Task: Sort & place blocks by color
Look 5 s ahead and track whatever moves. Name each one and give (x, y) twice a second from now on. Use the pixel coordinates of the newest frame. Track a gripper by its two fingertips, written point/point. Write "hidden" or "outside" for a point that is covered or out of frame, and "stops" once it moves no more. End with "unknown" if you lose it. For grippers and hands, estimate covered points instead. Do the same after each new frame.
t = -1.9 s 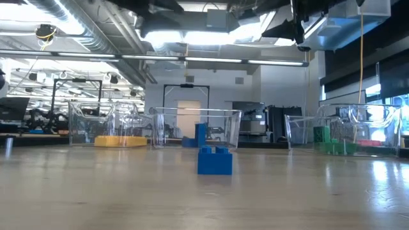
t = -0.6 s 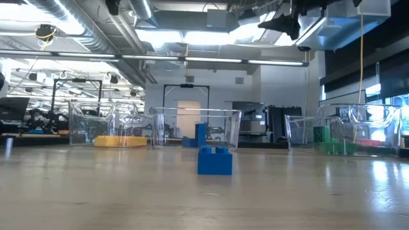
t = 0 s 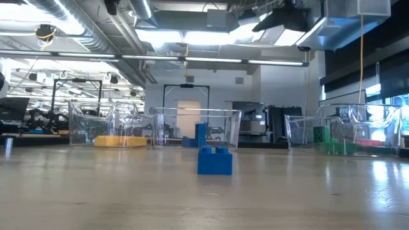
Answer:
blue studded block: (215, 160) (215, 160) (215, 160) (242, 146) (269, 132) (296, 118) (238, 29) (226, 10) stops
robot's right gripper: outside/(254, 31) (180, 75)/(235, 99) (189, 172)/(253, 173) (232, 181)/(257, 179) (299, 165)/(315, 159) (293, 119)/(300, 132) (229, 22)/(227, 37) outside/(213, 8) stops

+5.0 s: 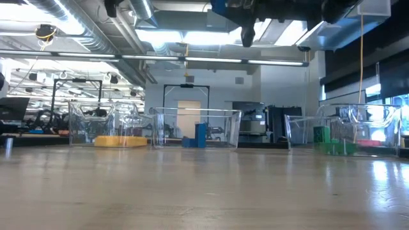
blue studded block: (226, 11) (212, 40) (213, 111) (213, 117) (229, 142) stops
robot's left gripper: outside outside outside outside outside outside outside outside outside (103, 44)/(103, 44) (99, 58)/(98, 57)
robot's right gripper: outside/(213, 8) (208, 40)/(212, 48) (209, 111)/(215, 115) (210, 119)/(217, 122) (204, 105)/(219, 113) (229, 40)/(235, 59) outside outside outside outside outside

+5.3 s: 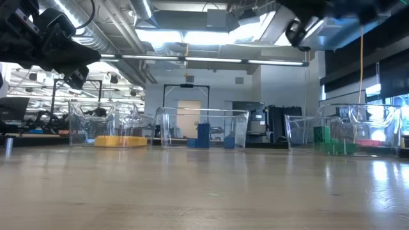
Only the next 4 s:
robot's right gripper: outside outside (344, 27)/(344, 27) (352, 47)/(350, 48) stops

